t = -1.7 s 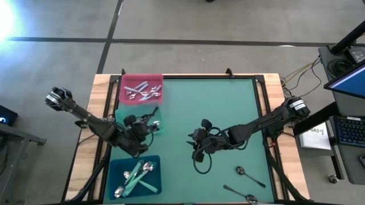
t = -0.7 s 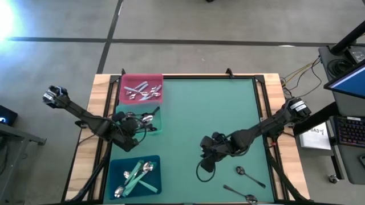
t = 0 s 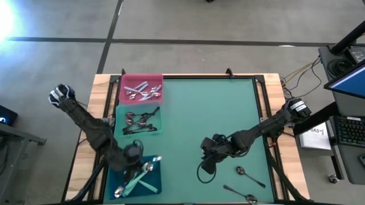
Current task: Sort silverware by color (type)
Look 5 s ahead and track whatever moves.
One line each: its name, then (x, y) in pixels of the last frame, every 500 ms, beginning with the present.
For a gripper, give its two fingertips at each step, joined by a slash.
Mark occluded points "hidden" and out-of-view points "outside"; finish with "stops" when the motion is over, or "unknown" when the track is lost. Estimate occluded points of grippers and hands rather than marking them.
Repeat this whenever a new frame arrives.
black spoon: (249, 176) (249, 176) (249, 176) (249, 176) (249, 176) (247, 175) (245, 174) (212, 155) (185, 144) (171, 144) (168, 148)
green-handled spoon: (145, 162) (140, 180) (139, 187) stops
robot's left gripper: (145, 168)/(145, 170) (130, 184)/(130, 188) (136, 172)/(136, 180) (141, 168)/(140, 176) (141, 168)/(140, 176) (142, 168)/(140, 175) (143, 166)/(142, 174) (149, 147)/(149, 154) (162, 144)/(164, 151) (164, 141)/(167, 148) (167, 141)/(170, 148)
robot's right gripper: (202, 158)/(204, 154) (207, 167)/(208, 163) (225, 184)/(227, 180) (243, 180)/(246, 177) (250, 178)/(252, 175) (248, 178)/(250, 175) (244, 173)/(244, 173) (212, 157)/(212, 157) (173, 139)/(173, 139) (168, 144)/(168, 143) (167, 147)/(167, 147)

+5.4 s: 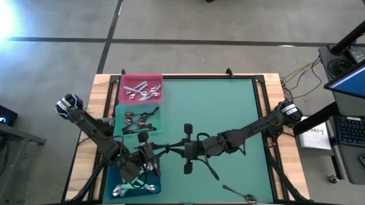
black spoon: (168, 149) (168, 148) (161, 138) (152, 131) (143, 123) (141, 121) (139, 119) (138, 119) stops
black spoon: (242, 195) (242, 195) (242, 195) (242, 195) (242, 195) (242, 195) (242, 195) (242, 195) hidden (195, 151) (170, 145)
robot's left gripper: (170, 145)/(170, 147) (171, 146)/(171, 146) (162, 136)/(162, 136) (138, 119)/(138, 119) (133, 119)/(133, 119) (138, 123)/(140, 127) (157, 128)/(158, 132) (164, 127)/(165, 132) (158, 135)/(159, 140) (170, 151)/(170, 156) (170, 144)/(170, 149)
robot's right gripper: (167, 147)/(167, 147) (167, 147)/(167, 147) (177, 148)/(178, 142) (207, 163)/(209, 159) (217, 179)/(219, 176) (229, 194)/(232, 190) (237, 198)/(239, 195) (240, 195)/(241, 193) (230, 183)/(230, 183) (194, 150)/(194, 150) (169, 144)/(169, 144)

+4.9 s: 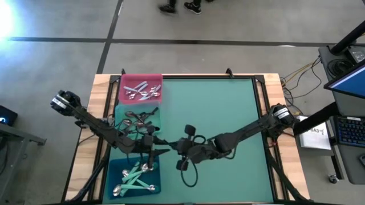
black spoon: (170, 145) (169, 145) (169, 145) (166, 139) (154, 128) (145, 120) (147, 120) stops
robot's left gripper: (170, 145)/(170, 150) (171, 144)/(171, 149) (171, 146)/(171, 146) (171, 142)/(171, 143) (155, 124)/(155, 124) (139, 120)/(139, 120) (134, 116)/(136, 119) (145, 114)/(147, 118) (145, 121)/(146, 124) (153, 130)/(153, 134) (154, 132)/(155, 135)
robot's right gripper: (170, 144)/(170, 144) (167, 144)/(167, 144) (167, 144)/(167, 144) (172, 141)/(174, 135) (183, 123)/(185, 118) (191, 113)/(193, 109) (199, 109)/(200, 106) (206, 112)/(207, 109) (212, 113)/(213, 111) (214, 115)/(216, 113) (215, 115)/(216, 113)

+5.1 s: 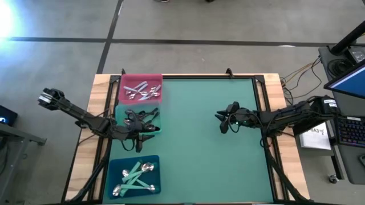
robot's left gripper: (154, 132)/(155, 135) (151, 133)/(151, 136) (149, 131)/(149, 135) (147, 129)/(146, 133) (145, 127)/(144, 131) stops

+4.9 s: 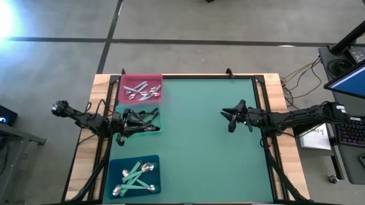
robot's right gripper: (220, 112)/(221, 110) (224, 110)/(225, 107) (227, 108)/(228, 105) (232, 102)/(234, 99) (238, 91)/(241, 89) (241, 88)/(243, 86) stops

